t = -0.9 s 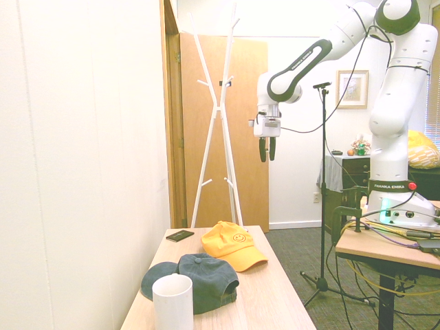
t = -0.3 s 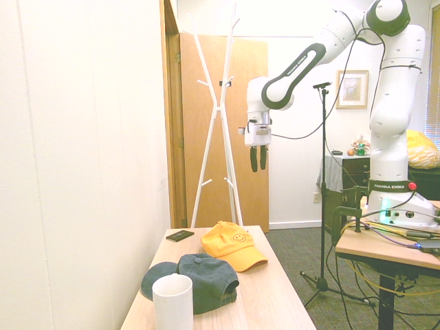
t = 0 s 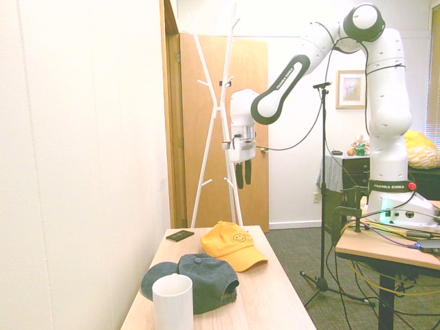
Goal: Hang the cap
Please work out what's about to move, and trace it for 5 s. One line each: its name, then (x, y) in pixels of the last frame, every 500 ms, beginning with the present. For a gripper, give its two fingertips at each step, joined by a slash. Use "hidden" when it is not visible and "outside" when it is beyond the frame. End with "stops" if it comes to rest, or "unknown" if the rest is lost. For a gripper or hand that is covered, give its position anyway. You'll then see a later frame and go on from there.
yellow smiley cap: (233, 246) (233, 246) (233, 246) (233, 246) (233, 246) (234, 227) (235, 205) (233, 166) (229, 119) (228, 91) (228, 82)
black two-finger gripper: (241, 188)/(248, 184) (224, 217)/(231, 210) (219, 229)/(226, 222) (219, 231)/(223, 227) (221, 228)/(223, 227) (225, 208)/(226, 207) (229, 184)/(230, 183) (230, 148)/(231, 147) (228, 104)/(229, 103) (227, 77)/(228, 76) (226, 69)/(227, 68)

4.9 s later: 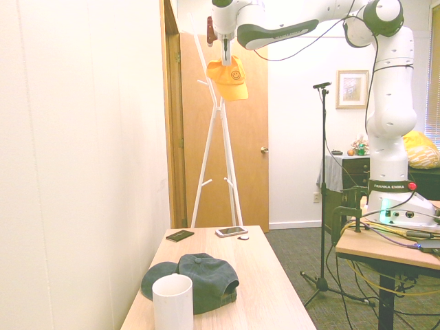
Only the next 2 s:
yellow smiley cap: (228, 78) (228, 98) (228, 100) stops
black two-finger gripper: (226, 65)/(228, 63) (224, 86)/(225, 85) (223, 89)/(224, 86) (223, 91)/(224, 86) (223, 93)/(223, 85)

